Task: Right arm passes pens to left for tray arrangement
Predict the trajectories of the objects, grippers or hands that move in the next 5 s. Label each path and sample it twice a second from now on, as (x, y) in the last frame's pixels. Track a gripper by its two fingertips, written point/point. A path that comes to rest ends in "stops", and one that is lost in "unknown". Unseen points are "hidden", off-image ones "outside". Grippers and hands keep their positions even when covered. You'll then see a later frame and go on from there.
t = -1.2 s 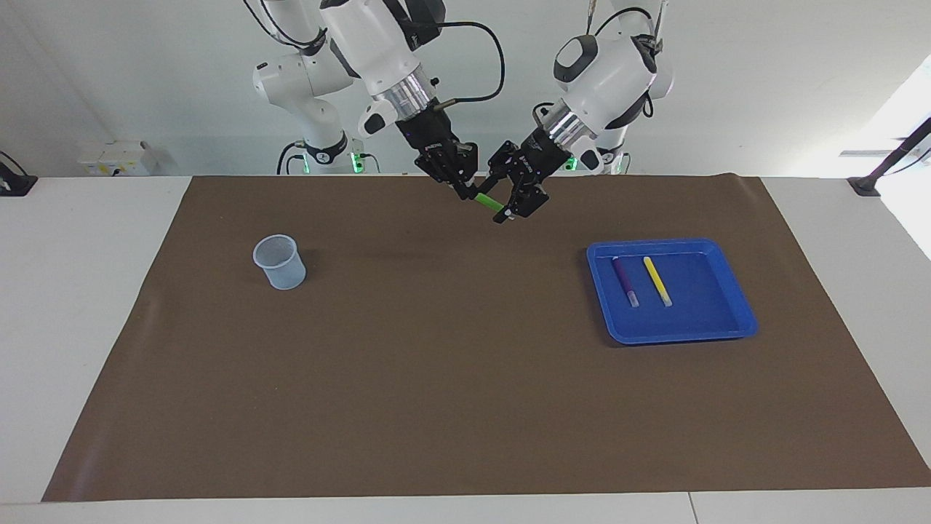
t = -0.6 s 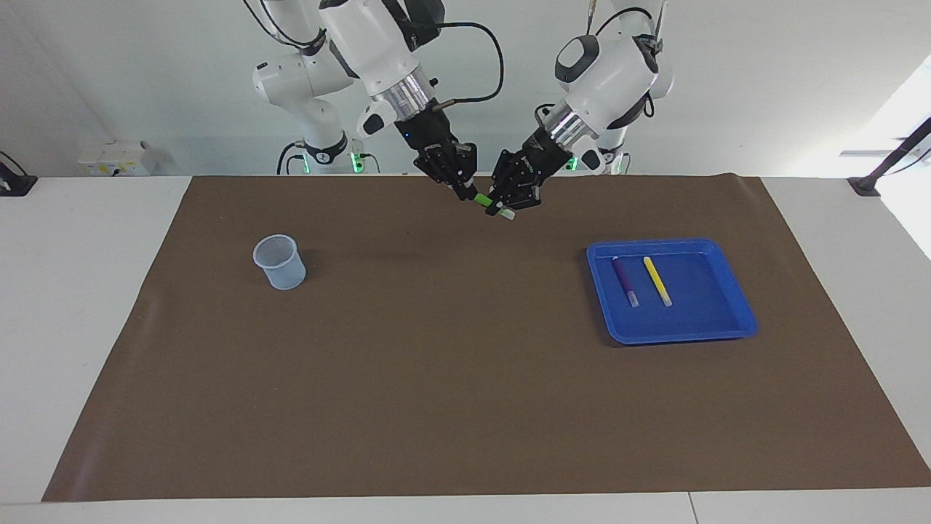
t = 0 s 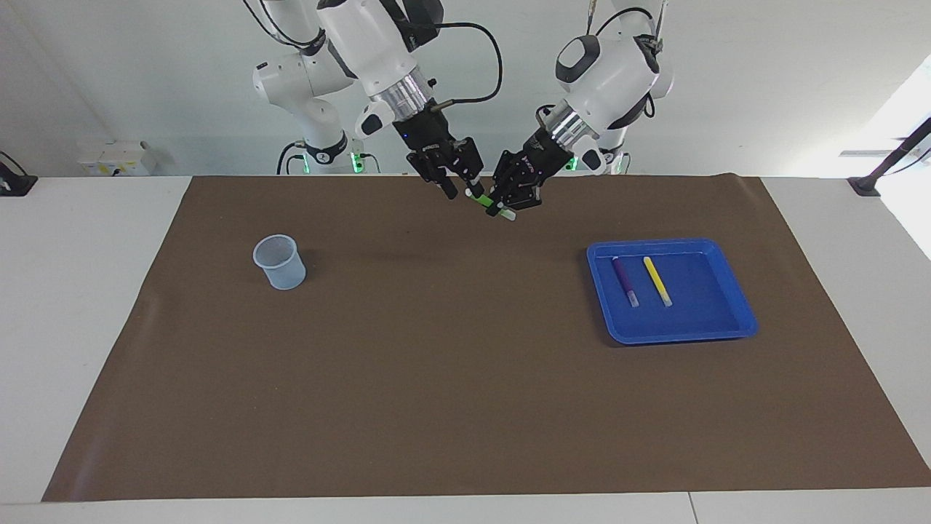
green pen: (495, 207) (520, 217) (596, 229) (660, 250) (689, 271) (695, 281) (688, 287) stops
robot's left gripper: (490, 214)/(487, 208) (512, 225)/(509, 219) (590, 239)/(590, 234) (663, 256)/(668, 254) (685, 277)/(691, 276) (692, 288)/(698, 287) (687, 289)/(703, 287) (681, 288)/(716, 284) (685, 282)/(722, 279) (663, 259)/(705, 254) (649, 209)/(694, 205)
robot's right gripper: (457, 197)/(479, 195) (381, 198)/(418, 202) (279, 203)/(324, 209) (236, 204)/(284, 208) (218, 215)/(266, 219) (215, 218)/(262, 222) (194, 217)/(242, 221) (178, 209)/(228, 212) stops

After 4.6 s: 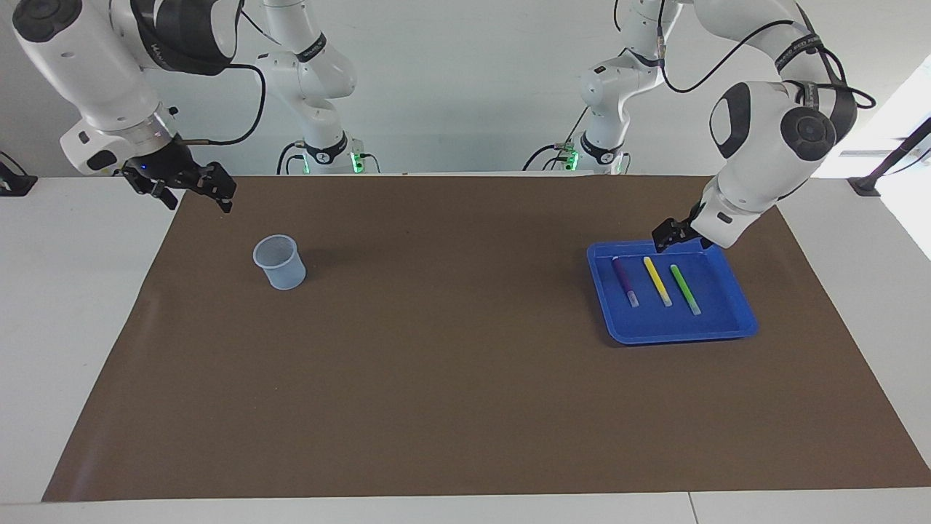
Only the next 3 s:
robot's left gripper: (661, 248)/(704, 244) (649, 203)/(694, 200) (661, 190)/(708, 187) (647, 190)/(695, 188) (646, 186)/(694, 185) (650, 189)/(698, 187) (655, 192)/(703, 189)

